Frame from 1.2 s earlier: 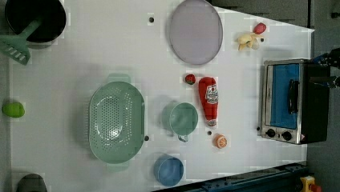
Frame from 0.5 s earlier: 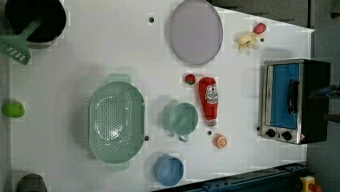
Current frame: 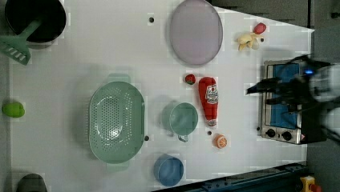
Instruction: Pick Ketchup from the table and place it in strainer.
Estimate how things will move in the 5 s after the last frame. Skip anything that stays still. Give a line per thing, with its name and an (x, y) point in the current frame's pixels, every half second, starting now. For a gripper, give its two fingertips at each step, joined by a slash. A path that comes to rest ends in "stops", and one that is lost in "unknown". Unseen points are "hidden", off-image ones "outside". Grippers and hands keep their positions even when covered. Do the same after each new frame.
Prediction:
red ketchup bottle: (209, 100) (209, 100) (209, 100) (210, 99) (212, 93) (235, 88) (233, 93) (187, 114) (137, 127) (114, 120) (114, 120)
black robot gripper: (246, 92)/(266, 102) (230, 97)/(248, 103) (213, 101)/(231, 104) (199, 105)/(217, 104) (202, 100)/(219, 99) (222, 96)/(244, 97) (217, 101)/(242, 104) (171, 122)/(194, 124) (124, 133)/(146, 138) (124, 129)/(143, 130) (169, 119)/(187, 124)

